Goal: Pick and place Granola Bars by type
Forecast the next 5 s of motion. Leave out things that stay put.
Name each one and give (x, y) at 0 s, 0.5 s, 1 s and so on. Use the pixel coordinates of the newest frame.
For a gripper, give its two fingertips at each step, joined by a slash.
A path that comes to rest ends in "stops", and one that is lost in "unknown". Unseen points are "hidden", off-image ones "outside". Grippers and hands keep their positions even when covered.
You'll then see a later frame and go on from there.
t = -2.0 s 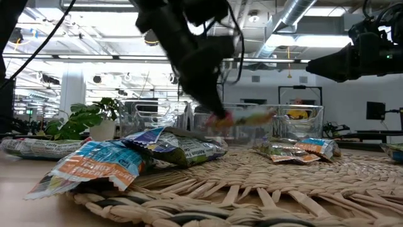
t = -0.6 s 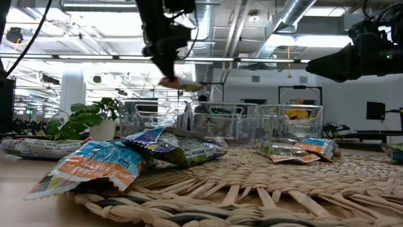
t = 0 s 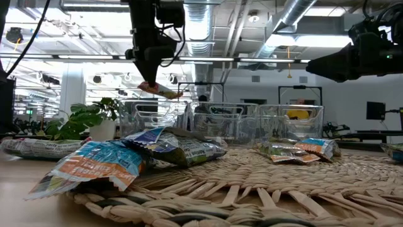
red and green granola bar: (44, 148) (44, 148) (44, 148) (44, 148) (44, 148) (44, 148) (44, 148) (44, 148) (63, 137) (163, 58) (216, 32)
robot's left gripper: (151, 86)/(152, 86) (148, 86)/(153, 87) (159, 81)/(161, 78) (147, 41)/(133, 23) (104, 59)/(80, 44) (53, 91)/(19, 70) (76, 112)/(50, 102) (59, 157)/(33, 158) (55, 154)/(48, 153) (174, 71)/(173, 66) (237, 6)/outside

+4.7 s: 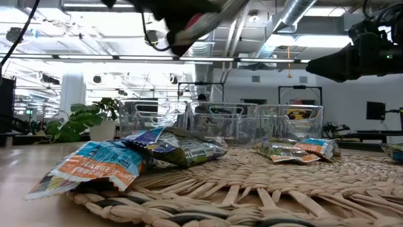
red and green granola bar: (211, 19) (219, 41) (193, 73) (167, 89) (158, 108) (157, 134) stops
robot's left gripper: (219, 23)/(219, 17) (233, 25)/(234, 21) (195, 83)/(196, 83) (159, 93)/(160, 94) (159, 94)/(161, 95) (163, 92)/(168, 92) (196, 61)/(196, 50) outside (127, 33)/(93, 35) (151, 84)/(115, 98) (143, 111)/(98, 126)

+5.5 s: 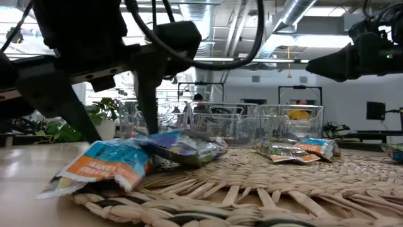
orange and blue granola bar: (105, 165) (180, 95) (241, 39) hidden hidden (255, 43) (229, 69) (216, 98) (215, 141) stops
purple and blue granola bar: (183, 148) (196, 150) (207, 151) stops
robot's left gripper: (154, 146)/(112, 164) (136, 154)/(128, 157) (239, 43)/(239, 42) outside outside (246, 53)/(246, 53) (226, 72)/(226, 72) (208, 85)/(208, 85) (205, 87)/(209, 86) (233, 70)/(237, 66) (277, 10)/outside

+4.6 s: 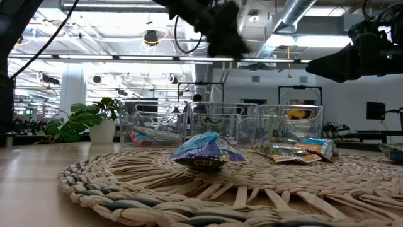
purple and blue granola bar: (206, 151) (206, 152) (206, 152) (206, 152) (206, 152) (206, 152) (222, 150) (268, 97) (314, 43) hidden hidden
robot's left gripper: (244, 59)/(248, 53) (278, 7)/outside (245, 23)/(230, 12) (184, 55)/(150, 56) (193, 103)/(158, 116) (210, 125)/(172, 142) (228, 142)/(191, 162) (221, 146)/(207, 154) (318, 44)/(318, 43) outside outside

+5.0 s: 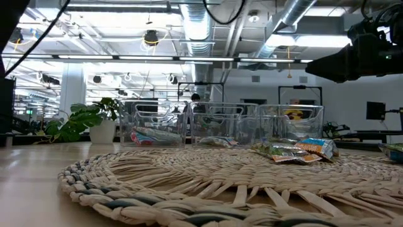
purple and blue granola bar: hidden hidden (258, 54) (263, 68) (266, 77) (273, 118) (277, 138) stops
robot's left gripper: outside (277, 25)/(279, 23) (258, 42)/(260, 41) (267, 59)/(269, 59) (269, 70)/(270, 70) (266, 70)/(270, 71) (267, 70)/(272, 70) (266, 70)/(271, 67) (218, 65)/(221, 62) (159, 63)/(160, 60) (127, 69)/(126, 66)

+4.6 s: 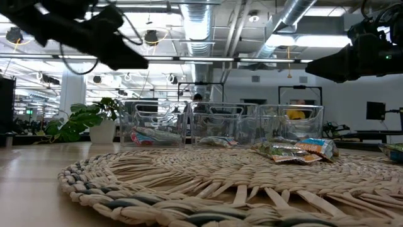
robot's left gripper: (150, 65)/(150, 62) (124, 67)/(123, 63) (114, 57)/(112, 52) (112, 61)/(107, 56) stops
robot's right gripper: (307, 66)/(305, 70) (307, 66)/(305, 70) (307, 66)/(305, 70) (307, 66)/(305, 70) (307, 66)/(305, 70) (307, 66)/(305, 70) (307, 66)/(305, 70) (305, 53)/(309, 72) (284, 23)/(284, 43) (264, 46)/(265, 62) (259, 96)/(278, 108)

